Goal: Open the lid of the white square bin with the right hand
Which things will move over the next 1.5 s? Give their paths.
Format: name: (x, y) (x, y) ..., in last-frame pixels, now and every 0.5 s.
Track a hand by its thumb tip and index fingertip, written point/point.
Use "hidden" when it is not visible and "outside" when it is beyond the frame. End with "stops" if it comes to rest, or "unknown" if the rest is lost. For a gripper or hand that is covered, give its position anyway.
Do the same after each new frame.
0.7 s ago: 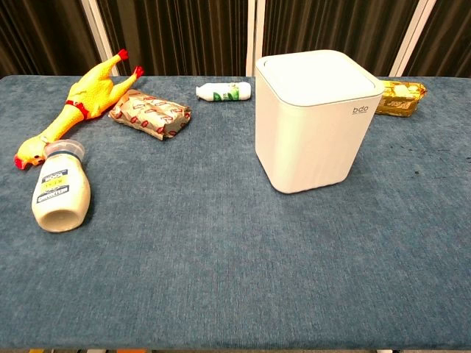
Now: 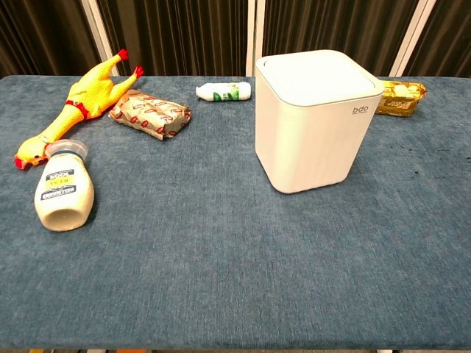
white square bin lid: (318, 76) (317, 78) (321, 61) (311, 41)
black and white robot hand: outside (403, 115)/(362, 63) (383, 108)/(341, 50) outside

